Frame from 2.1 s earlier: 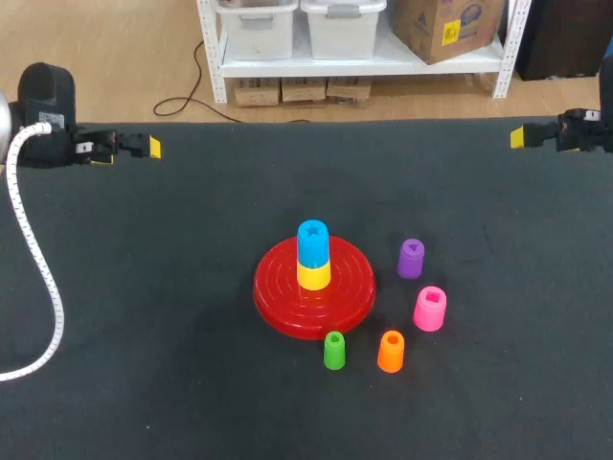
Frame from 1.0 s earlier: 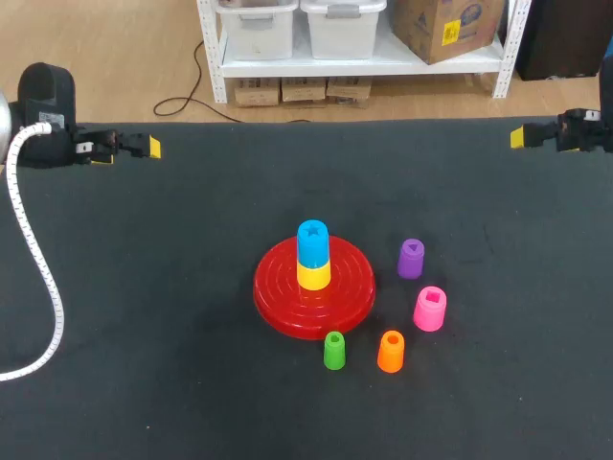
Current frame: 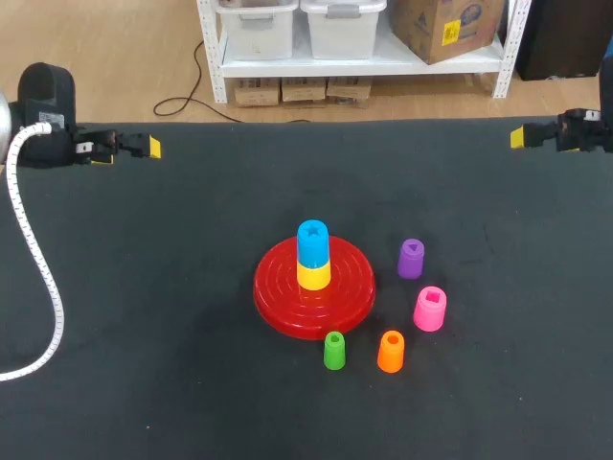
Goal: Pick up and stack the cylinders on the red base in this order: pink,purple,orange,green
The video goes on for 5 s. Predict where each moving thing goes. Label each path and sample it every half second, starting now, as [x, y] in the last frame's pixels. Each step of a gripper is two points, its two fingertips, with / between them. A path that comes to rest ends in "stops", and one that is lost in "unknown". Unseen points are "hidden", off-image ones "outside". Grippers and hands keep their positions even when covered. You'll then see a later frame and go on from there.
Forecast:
robot's left gripper: [112, 158]/[156, 153] [159, 141]/[198, 152] [187, 152]/[206, 185] [198, 168]/[191, 214] [197, 166]/[193, 206] [197, 166]/[197, 202] stops
robot's right gripper: [515, 142]/[558, 145] [515, 142]/[557, 145] [515, 142]/[558, 145] [515, 142]/[558, 145] [515, 142]/[557, 145] [515, 142]/[557, 145] [515, 142]/[557, 145] [515, 142]/[557, 145] [515, 142]/[557, 145] [511, 145]/[554, 147] [453, 202]/[496, 189]

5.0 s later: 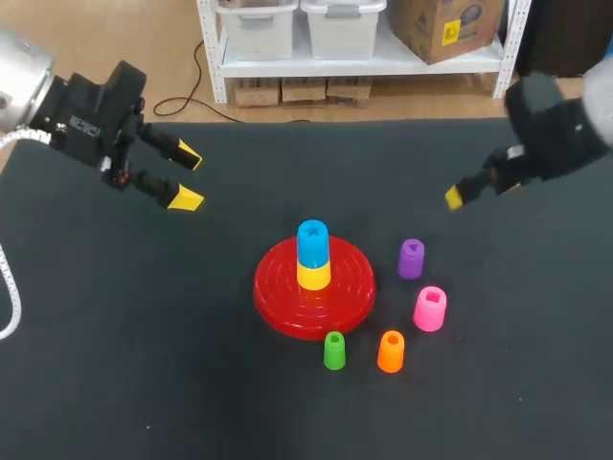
pink cylinder: [430, 309] [430, 309] [430, 309] [430, 309] [430, 309] [430, 309] [429, 306] [419, 281] [389, 218] [345, 190] [316, 205]
robot's right gripper: [453, 202]/[496, 189] [432, 278]/[475, 250] [424, 305]/[468, 272] [413, 309]/[456, 276] [411, 304]/[447, 275] [419, 307]/[447, 283] [423, 303]/[441, 288] [415, 281]/[432, 267] [390, 199]/[404, 182] [340, 183]/[350, 164] [310, 199]/[320, 181]

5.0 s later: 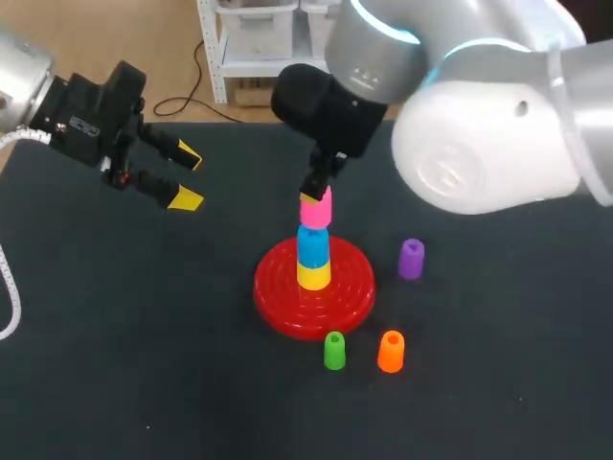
pink cylinder: [316, 205] [313, 209] [310, 214] [310, 219] stops
robot's right gripper: [310, 199]/[320, 181] [300, 206]/[308, 187] [303, 208]/[312, 189] [302, 211]/[310, 193] [307, 220]/[315, 202] [302, 219]/[313, 196] [321, 220]/[342, 172] [361, 250]/[381, 200] [384, 281]/[404, 230] [401, 277]/[427, 232] [416, 277]/[448, 238]

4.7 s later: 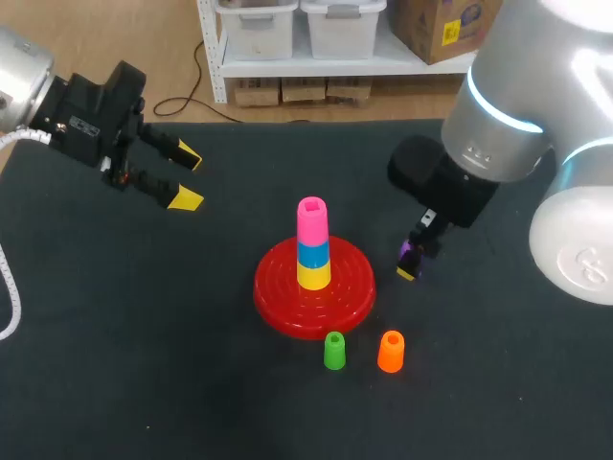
purple cylinder: [411, 259] [411, 259] [411, 259] [411, 259] [411, 259] [411, 259] [403, 241] [394, 224] [380, 199] [346, 162] [323, 181]
robot's right gripper: [406, 272]/[434, 230] [412, 273]/[445, 235] [401, 264]/[435, 230] [401, 256]/[429, 228] [407, 253]/[423, 237] [408, 252]/[420, 240] [408, 253]/[420, 241] [405, 248]/[417, 237] [380, 188]/[390, 175] [343, 149]/[349, 133] [323, 172]/[327, 155]

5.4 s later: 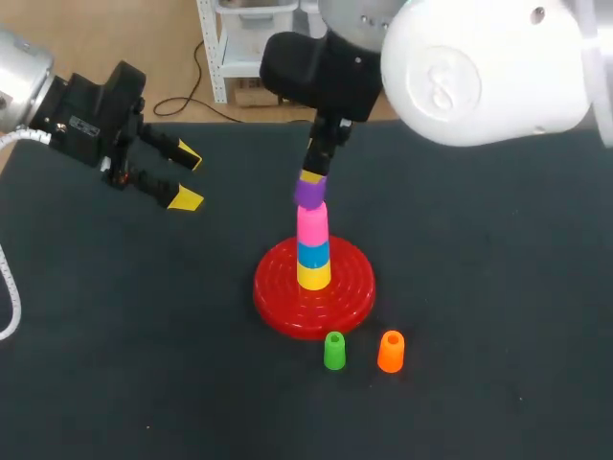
purple cylinder: [310, 188] [307, 189] [309, 191] [309, 193] stops
robot's right gripper: [310, 177]/[314, 160] [307, 179]/[310, 162] [307, 179]/[310, 162] [306, 186]/[309, 168] [306, 186]/[308, 168] [311, 195]/[315, 177] [306, 192]/[309, 169] [324, 209]/[330, 149] [377, 308]/[379, 244] [412, 351]/[417, 287] [413, 353]/[422, 290]

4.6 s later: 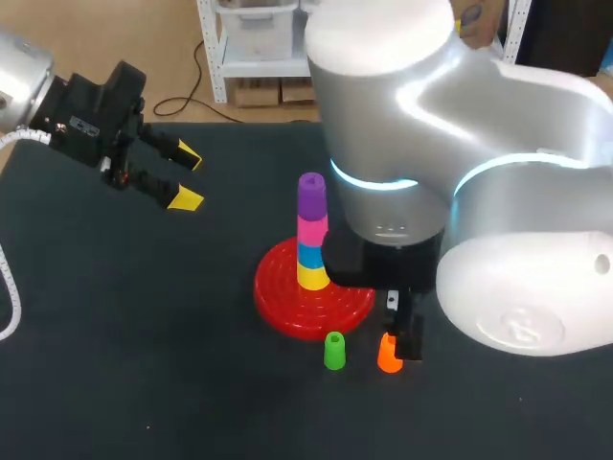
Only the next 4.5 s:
robot's right gripper: [413, 354]/[419, 291] [414, 353]/[422, 290] [412, 363]/[421, 298] [415, 382]/[425, 315] [398, 370]/[411, 309] [407, 377]/[421, 315] [401, 379]/[416, 316] [403, 369]/[420, 308] [403, 371]/[420, 313] [388, 369]/[405, 314]

